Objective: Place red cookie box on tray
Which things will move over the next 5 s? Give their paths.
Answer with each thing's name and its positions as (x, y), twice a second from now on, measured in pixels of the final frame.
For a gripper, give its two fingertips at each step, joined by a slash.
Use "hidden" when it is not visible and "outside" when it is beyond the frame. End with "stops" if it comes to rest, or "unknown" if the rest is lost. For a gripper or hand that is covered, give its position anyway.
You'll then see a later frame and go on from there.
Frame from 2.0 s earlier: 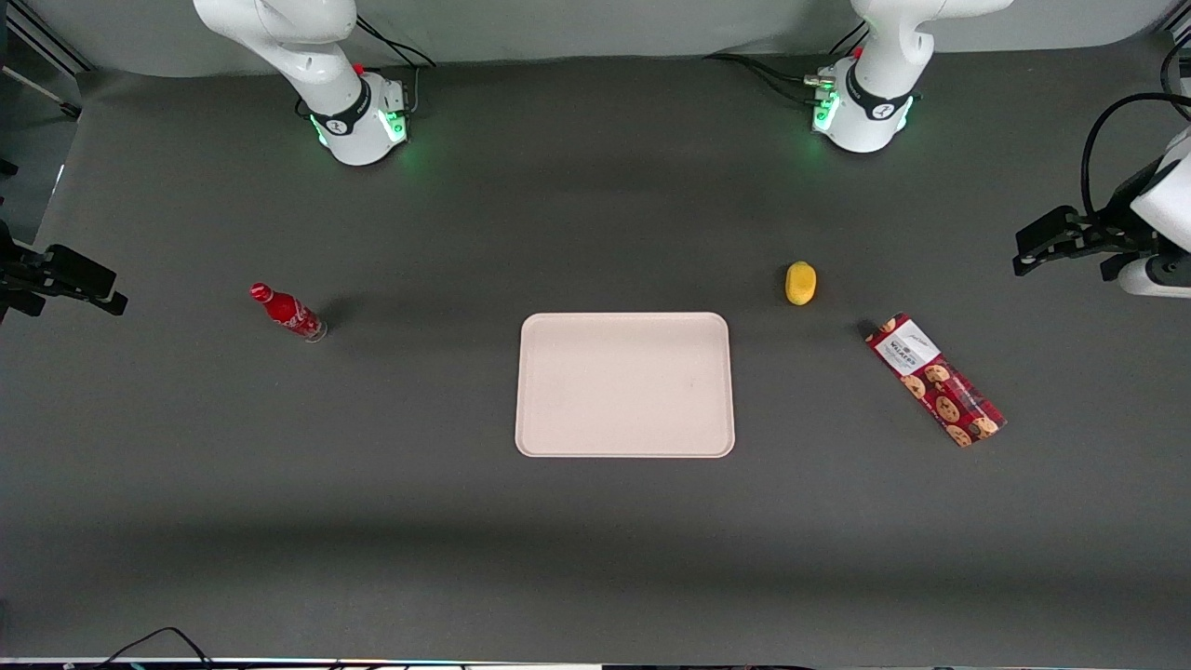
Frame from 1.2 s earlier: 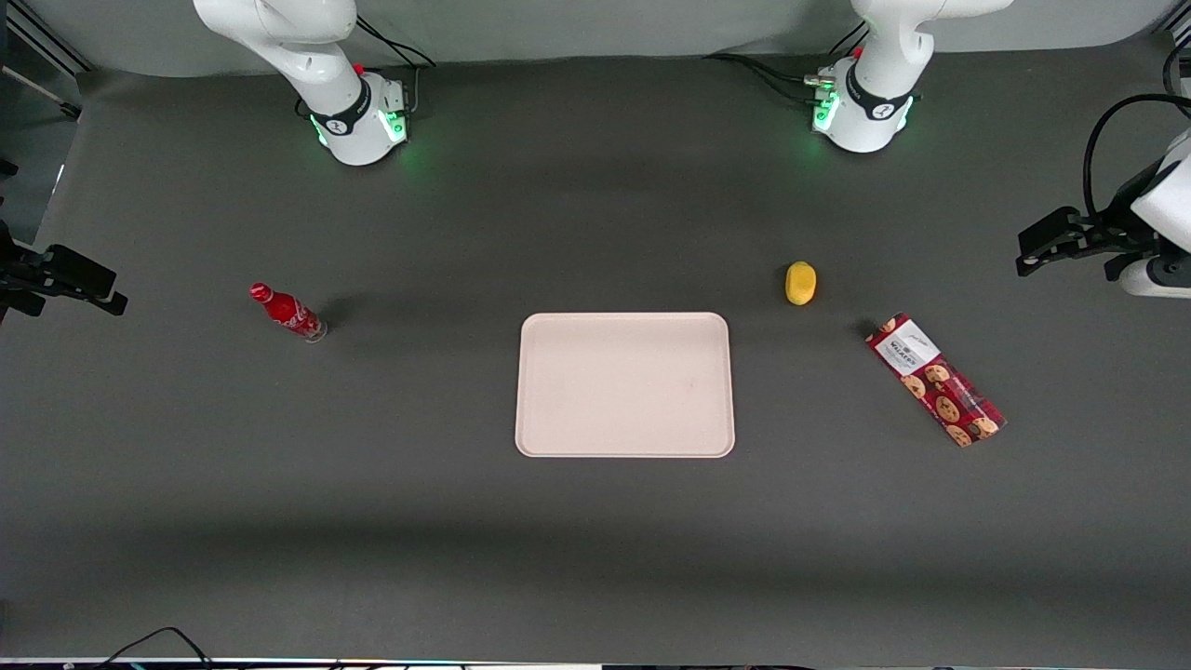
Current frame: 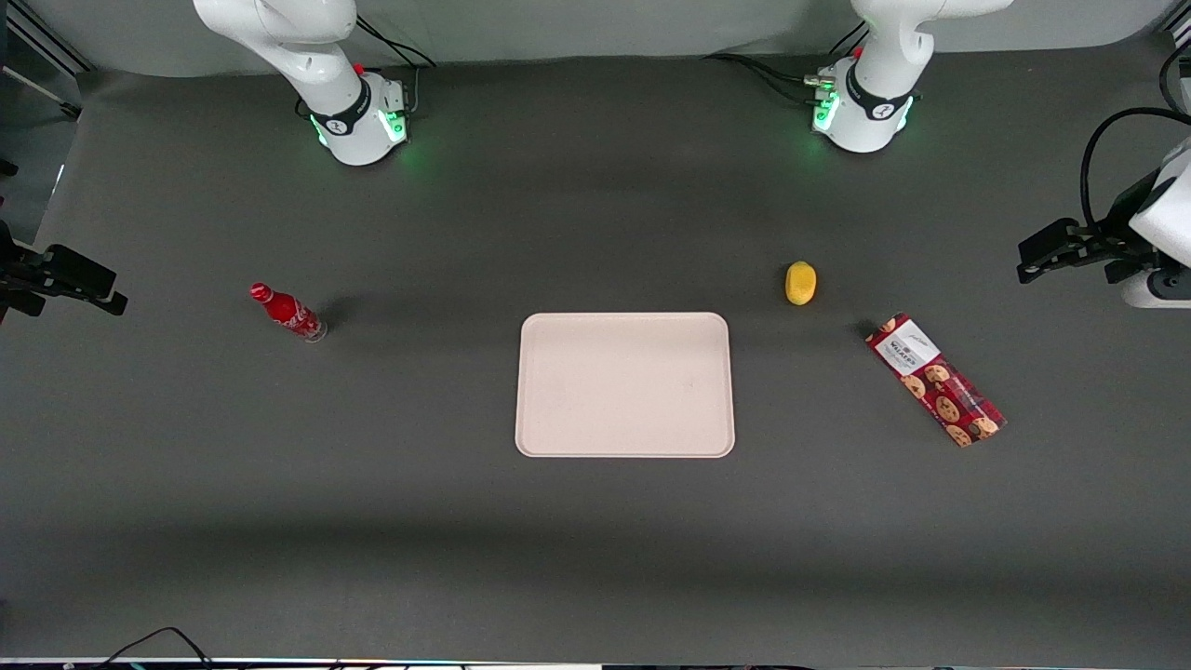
red cookie box: (936, 380) (936, 380) (936, 380) (936, 380) (935, 380) (930, 382) (923, 387) (959, 339) (980, 302) (892, 290) (779, 316)
gripper: (1024, 276)/(1106, 275) (1016, 282)/(1090, 270) (986, 322)/(1044, 300) (948, 369)/(995, 346) (923, 403)/(966, 381) (917, 407)/(950, 391) (922, 404)/(933, 399) (950, 379)/(963, 375) (991, 312)/(1007, 308) (877, 315)/(894, 314) (740, 337)/(755, 338)

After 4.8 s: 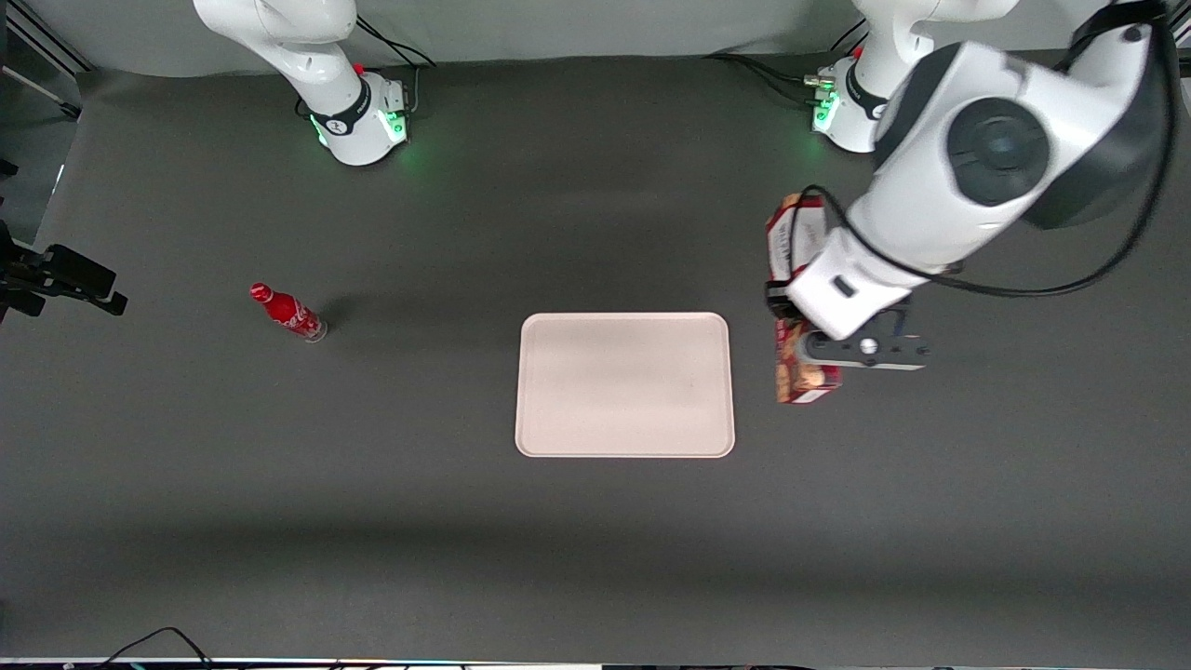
red cookie box: (804, 300) (752, 334) (710, 363) (700, 377) stops
gripper: (790, 323)/(806, 324) (713, 353)/(727, 353) (704, 381)/(717, 381) (692, 394)/(704, 394) (692, 399)/(703, 398) (681, 400)/(717, 398) (674, 399)/(725, 397) (692, 401)/(747, 400) (823, 333)/(894, 339) (977, 308)/(1056, 306) (1007, 293)/(1089, 288)

